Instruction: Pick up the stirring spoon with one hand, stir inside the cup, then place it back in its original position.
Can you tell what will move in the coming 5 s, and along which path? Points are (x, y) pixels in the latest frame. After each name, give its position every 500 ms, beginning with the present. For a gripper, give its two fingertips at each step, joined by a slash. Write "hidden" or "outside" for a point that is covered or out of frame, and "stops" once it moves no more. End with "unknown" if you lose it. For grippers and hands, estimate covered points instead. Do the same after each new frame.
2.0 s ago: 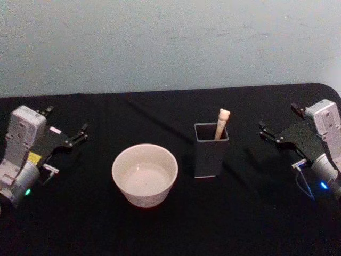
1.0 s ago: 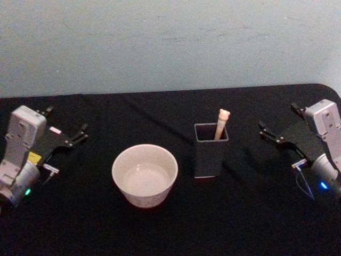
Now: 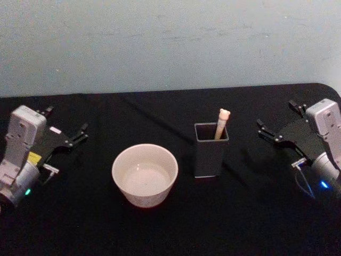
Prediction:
robot's right gripper: (261, 122)/(292, 104) (262, 132)/(290, 112) (244, 137)/(268, 115) (222, 135)/(244, 113) (215, 129)/(236, 109) (213, 126)/(234, 107) (213, 126)/(234, 106) (216, 122)/(230, 109) (222, 118)/(227, 114) (222, 118)/(227, 114) (226, 111)/(231, 107)

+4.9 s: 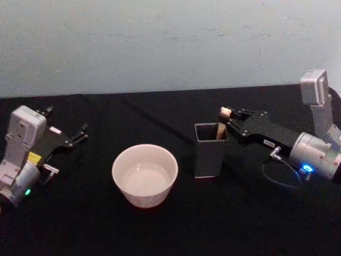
metal spoon with cream handle: (219, 137) (225, 112) (220, 90) (194, 100) (167, 129) (155, 150) (150, 163) (145, 162) (149, 152) (152, 142) (157, 162)
robot's right gripper: (224, 116)/(229, 111) (237, 88)/(242, 84) (240, 53)/(245, 49) (207, 70)/(212, 66) (171, 104)/(177, 99) (157, 127)/(162, 121) (152, 141)/(157, 134) (138, 143)/(142, 137) (130, 128)/(135, 123) (153, 118)/(158, 113) (162, 137)/(166, 131)

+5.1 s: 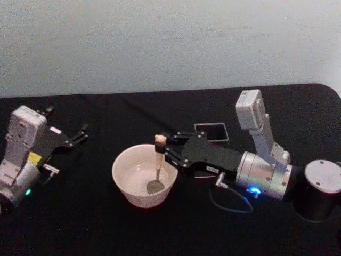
metal spoon with cream handle: (158, 166) (140, 165) (150, 148) (160, 158) (149, 168) (141, 156) (159, 155) (157, 159) (149, 148) (168, 125) (205, 93)
robot's right gripper: (159, 144)/(163, 138) (140, 140)/(144, 135) (149, 123)/(154, 118) (164, 136)/(169, 130) (147, 148)/(151, 142) (139, 128)/(144, 123) (163, 121)/(168, 116) (160, 142)/(165, 136) (154, 122)/(159, 117) (178, 96)/(183, 92) (222, 63)/(228, 61)

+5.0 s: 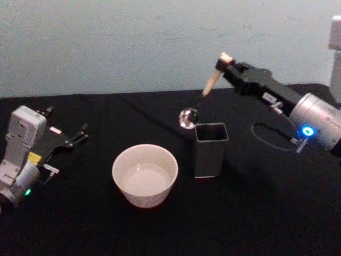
metal spoon with cream handle: (205, 93) (222, 96) (223, 113) (219, 132) (216, 139) (217, 139) (217, 138) (218, 135) (217, 137) stops
robot's right gripper: (222, 63)/(228, 61) (242, 66)/(248, 64) (237, 85)/(243, 83) (228, 107)/(233, 104) (222, 119)/(227, 116) (222, 121)/(228, 118) (222, 121)/(228, 118) (217, 124)/(230, 117) (212, 127)/(236, 114) (212, 126)/(236, 114) (220, 104)/(247, 93)

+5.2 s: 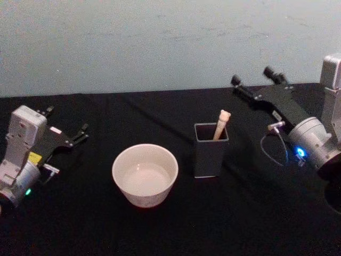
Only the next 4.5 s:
robot's right gripper: (238, 78)/(269, 69) (254, 111)/(288, 101) (253, 123)/(286, 113) stops

